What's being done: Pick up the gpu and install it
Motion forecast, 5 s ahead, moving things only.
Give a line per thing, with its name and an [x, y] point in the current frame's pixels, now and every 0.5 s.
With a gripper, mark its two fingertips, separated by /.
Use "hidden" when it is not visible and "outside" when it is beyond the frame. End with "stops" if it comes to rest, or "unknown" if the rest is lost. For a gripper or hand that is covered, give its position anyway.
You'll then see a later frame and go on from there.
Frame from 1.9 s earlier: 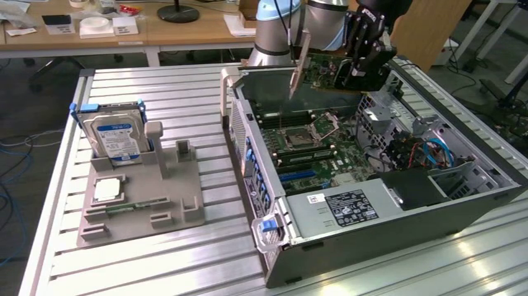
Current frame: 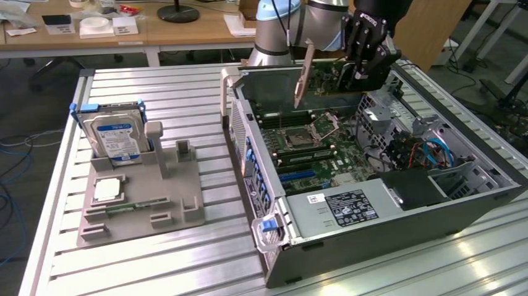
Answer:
graphics card: [341, 77] [341, 77] [340, 79] [340, 82] [338, 86] [337, 91] [334, 96] [332, 101] [329, 105] [328, 108] [328, 110]
black two-finger gripper: [346, 87]/[345, 83] [346, 87]/[345, 83] [344, 89]/[343, 85] [343, 92]/[342, 88] [341, 95]/[340, 91] [339, 99]/[338, 95] [336, 104]/[336, 100] [334, 109]/[333, 105] [331, 113]/[330, 109] [330, 116]/[329, 112] [330, 118]/[329, 114]

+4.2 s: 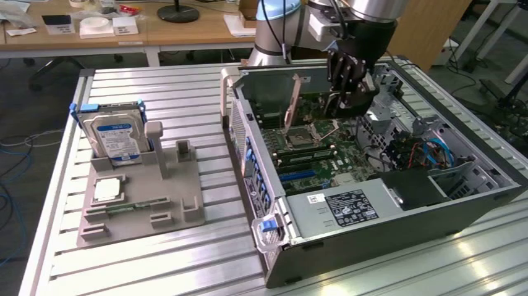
graphics card: [328, 107] [328, 109] [328, 111] [327, 112] [327, 114] [326, 116] [325, 119] [324, 121] [323, 123] stops
black two-finger gripper: [330, 115]/[329, 111] [330, 117]/[329, 113] [330, 118]/[329, 114] [329, 120]/[329, 116] [329, 122]/[328, 118] [329, 124]/[328, 120] [327, 126]/[327, 122] [326, 128]/[326, 124] [325, 130]/[324, 126] stops

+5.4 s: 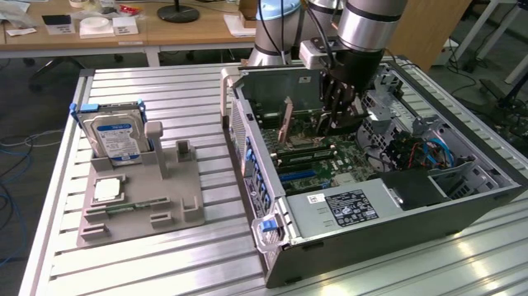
graphics card: [320, 126] [319, 128] [317, 130] [315, 132] [315, 134] [314, 136] [313, 137] [313, 139] [313, 141] stops
black two-finger gripper: [323, 133]/[322, 129] [321, 135]/[320, 131] [319, 137]/[319, 133] [318, 139]/[317, 134] [317, 140]/[316, 136] [316, 142]/[315, 138] [315, 144]/[315, 140] [315, 146]/[315, 141] [316, 147]/[315, 143] stops

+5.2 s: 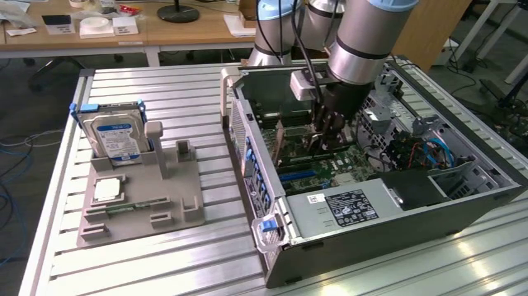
graphics card: [312, 145] [311, 146] [311, 147] [310, 148] [309, 149] [309, 150] [308, 151] [308, 152] stops
black two-finger gripper: [314, 151]/[313, 147] [314, 152]/[313, 148] [313, 154]/[312, 149] [312, 155]/[311, 150] [311, 156]/[310, 152] [310, 157]/[309, 153] [310, 158]/[309, 154] [309, 159]/[309, 155] stops

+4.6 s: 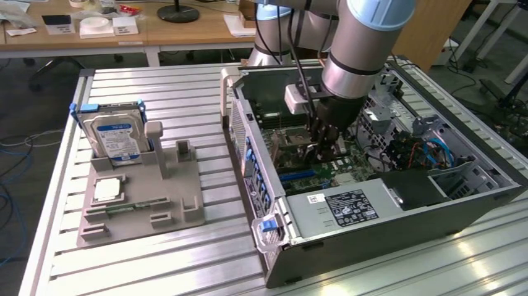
graphics card: [307, 154] [306, 156] [305, 158] [304, 160] [304, 161] [303, 162] [302, 163] [300, 162] [299, 163] stops
black two-finger gripper: [309, 160]/[308, 156] [308, 162]/[307, 158] [307, 164]/[306, 160] [306, 166]/[305, 162] [306, 167]/[305, 163] [305, 168]/[304, 164] [304, 168]/[303, 164] [302, 168]/[301, 164] [301, 168]/[300, 164] stops

